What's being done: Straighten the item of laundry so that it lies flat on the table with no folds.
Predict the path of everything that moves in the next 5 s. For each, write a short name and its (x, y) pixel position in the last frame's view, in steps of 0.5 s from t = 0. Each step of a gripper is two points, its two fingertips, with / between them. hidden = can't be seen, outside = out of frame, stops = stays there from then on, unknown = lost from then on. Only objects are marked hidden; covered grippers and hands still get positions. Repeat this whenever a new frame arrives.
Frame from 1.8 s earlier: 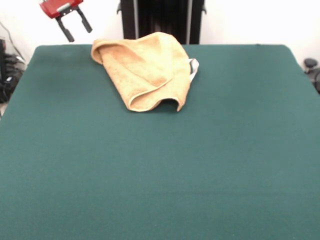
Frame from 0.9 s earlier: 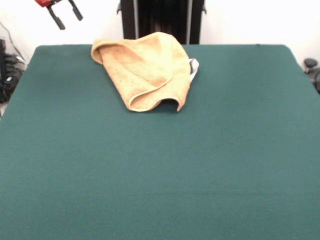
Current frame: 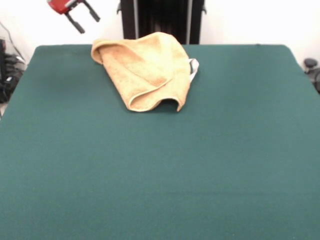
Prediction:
gripper: (96, 21)/(85, 30) (109, 17)/(99, 27) (108, 20)/(99, 30) (109, 21)/(99, 31) (116, 24)/(107, 34) (120, 28)/(112, 37) (94, 43)/(84, 51) (58, 41)/(42, 46) (85, 40)/(72, 48) (105, 42)/(95, 51) (104, 42)/(94, 50)

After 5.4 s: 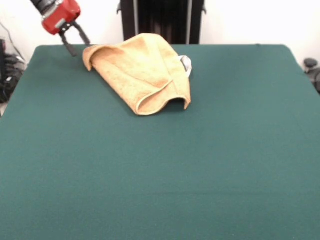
orange towel: (143, 71) (143, 71) (143, 71) (143, 71) (143, 71) (143, 71) (143, 71) (143, 71) (141, 73) (136, 75) (128, 78)
gripper: (84, 45)/(74, 53) (64, 44)/(53, 52) (98, 39)/(87, 48) (113, 22)/(104, 33) (120, 9)/(111, 20) (125, 6)/(116, 17) (128, 10)/(120, 20) (135, 19)/(129, 30) (130, 40)/(123, 49) (96, 55)/(85, 63) (83, 54)/(70, 61)

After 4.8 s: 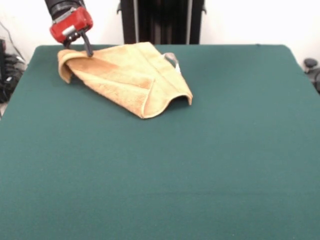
orange towel: (131, 77) (122, 79) (107, 79) (98, 78) (97, 78) (107, 74) (108, 64) (108, 57) (106, 51) (102, 43) (95, 38)
gripper: (88, 55)/(75, 63) (78, 51)/(64, 58) (64, 38)/(49, 46) (46, 38)/(46, 38) (46, 36)/(46, 36) (100, 42)/(100, 42) (108, 28)/(107, 28) (95, 24)/(95, 24) (89, 21)/(89, 21) (83, 14)/(83, 14) (69, 10)/(69, 10)

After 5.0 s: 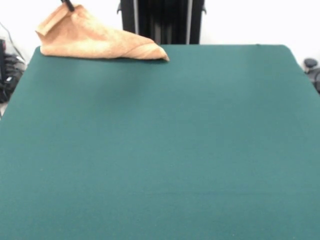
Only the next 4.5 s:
orange towel: (95, 38) (87, 40) (84, 37) (81, 35) (76, 36) (67, 38) (62, 40) (60, 42) (61, 45) (69, 44)
gripper: (69, 10)/(69, 10) (59, 12)/(59, 12) (55, 4)/(55, 4) (49, 2)/(49, 2) (38, 6)/(38, 6) (25, 9)/(25, 9) (15, 11)/(15, 11) (12, 15)/(12, 15) (13, 19)/(13, 19) (33, 6)/(33, 6)

